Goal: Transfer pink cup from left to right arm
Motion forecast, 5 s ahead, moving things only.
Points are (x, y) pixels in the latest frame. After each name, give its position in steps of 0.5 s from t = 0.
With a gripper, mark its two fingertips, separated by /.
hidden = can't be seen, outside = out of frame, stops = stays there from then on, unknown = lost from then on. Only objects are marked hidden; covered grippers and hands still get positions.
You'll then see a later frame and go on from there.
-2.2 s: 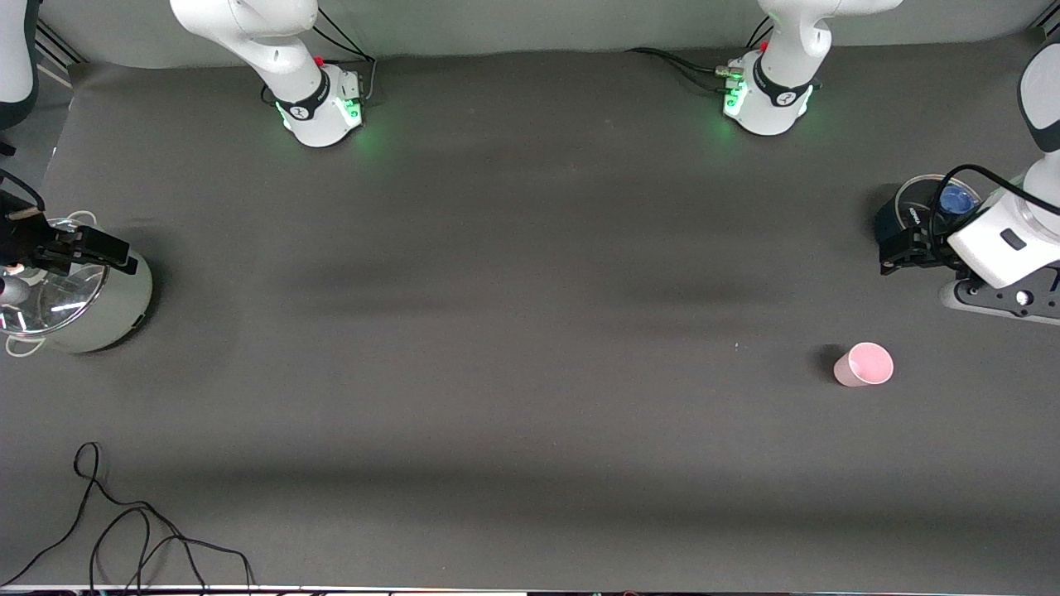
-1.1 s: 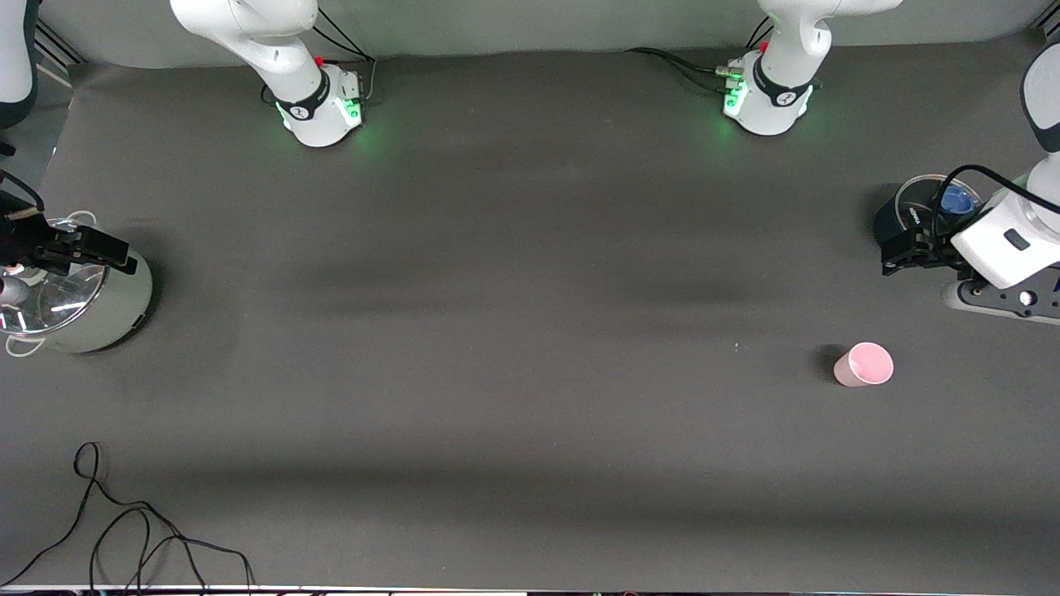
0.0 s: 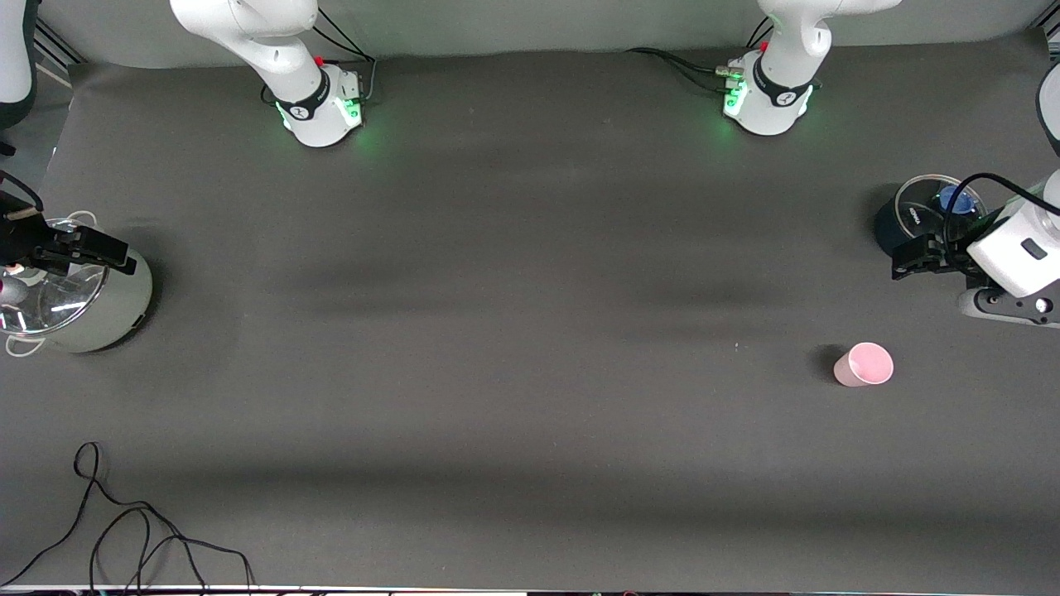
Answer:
robot's left gripper: (897, 274)/(965, 282) (896, 270)/(964, 278) (896, 268)/(963, 277) (913, 264)/(980, 281) (965, 262)/(1016, 304) (967, 297)/(993, 346) (920, 321)/(934, 368) (884, 333)/(895, 378) (876, 339)/(887, 383) (863, 342)/(874, 386) (857, 350)/(866, 384)

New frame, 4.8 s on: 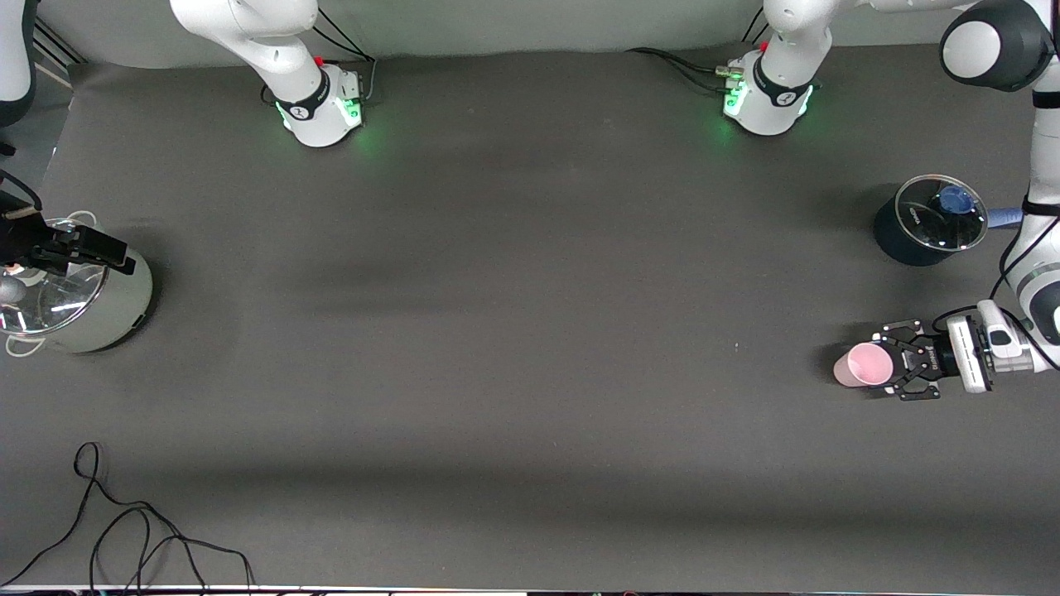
pink cup: (863, 364) (856, 377) (794, 425) (694, 461) (591, 433) (488, 400) (437, 370) (406, 342) stops
robot's left gripper: (860, 346)/(870, 385) (854, 360)/(863, 395) (788, 404)/(799, 443) (682, 442)/(702, 479) (561, 439)/(589, 473) (467, 387)/(495, 423) (404, 334)/(430, 368) (390, 317)/(414, 351) stops
robot's right gripper: (69, 270)/(130, 268) (69, 270)/(130, 268) (69, 270)/(130, 268) (69, 270)/(130, 268) (69, 270)/(131, 268) (70, 270)/(131, 268) (74, 274)/(136, 272) (151, 294)/(211, 291) (249, 302)/(306, 296) (316, 310)/(369, 306) (342, 336)/(393, 335)

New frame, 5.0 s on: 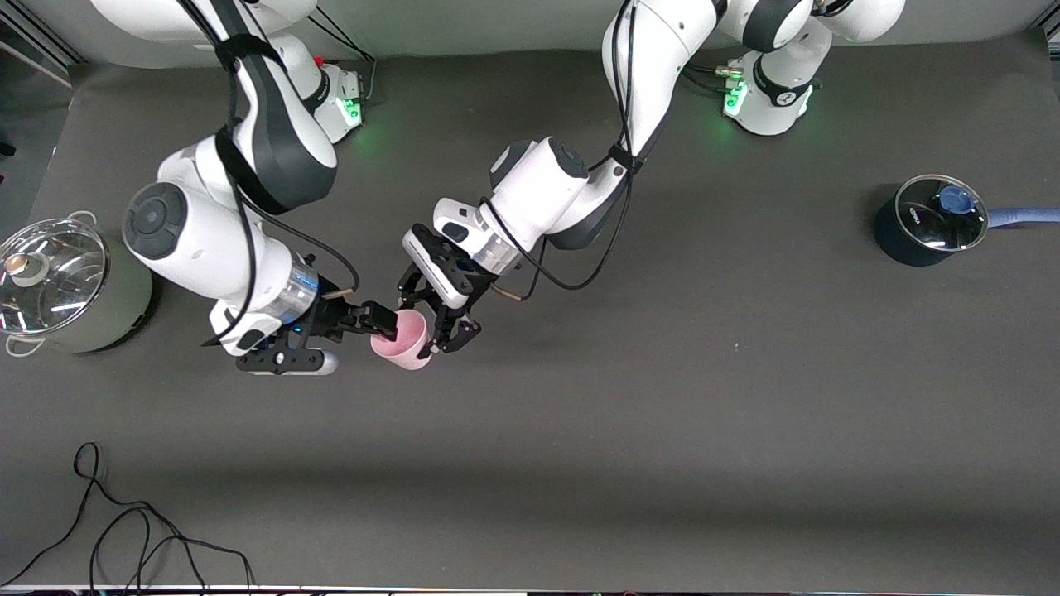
pink cup: (401, 338) (401, 338) (401, 338) (400, 338) (385, 341) (331, 345) (271, 353) (241, 366) (212, 379) (205, 390) (204, 389)
robot's left gripper: (395, 322)/(418, 356) (395, 323)/(418, 356) (394, 321)/(417, 355) (394, 320)/(420, 356) (396, 317)/(427, 361) (448, 362)/(481, 405) (554, 373)/(590, 427) (721, 372)/(764, 426) (869, 335)/(920, 376) (863, 285)/(923, 294) (855, 269)/(921, 274)
robot's right gripper: (342, 336)/(392, 335) (357, 342)/(399, 343) (381, 344)/(385, 344) (382, 342)/(384, 342) (376, 344)/(378, 344) (315, 348)/(317, 348) (215, 353)/(217, 353) (139, 350)/(141, 350) (169, 378)/(171, 378) (189, 395)/(191, 395) (181, 401)/(197, 398)

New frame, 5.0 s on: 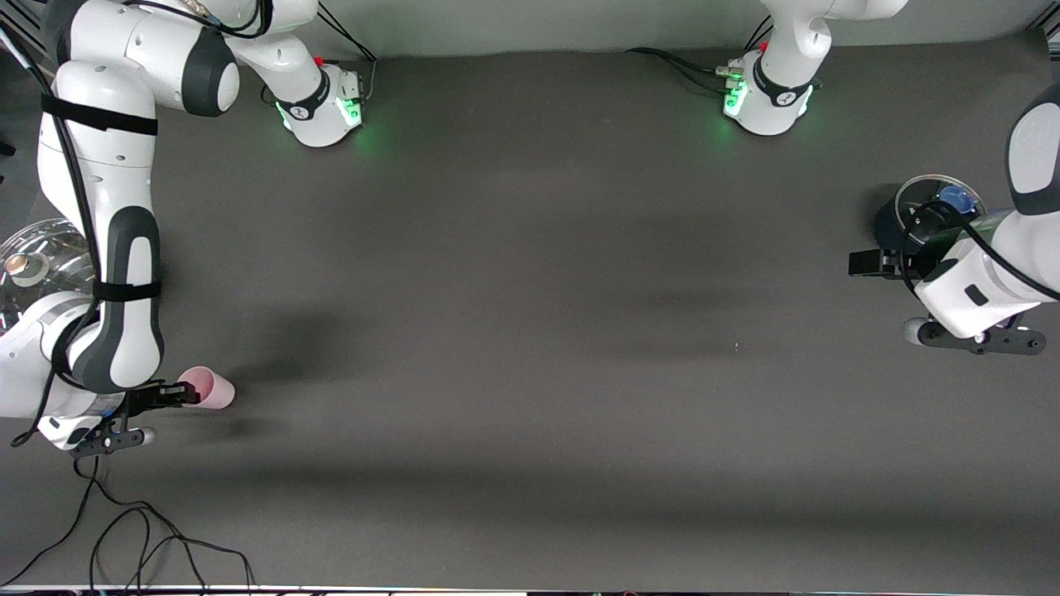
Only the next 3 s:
robot's left gripper: (855, 269)/(921, 274) (861, 261)/(928, 265) (882, 269)/(949, 272) (871, 270)/(937, 274) stops
robot's right gripper: (181, 400)/(196, 397) (135, 401)/(178, 390) (92, 346)/(148, 340) (88, 302)/(149, 299) (91, 288)/(152, 286) (76, 282)/(136, 282) (71, 281)/(130, 282)

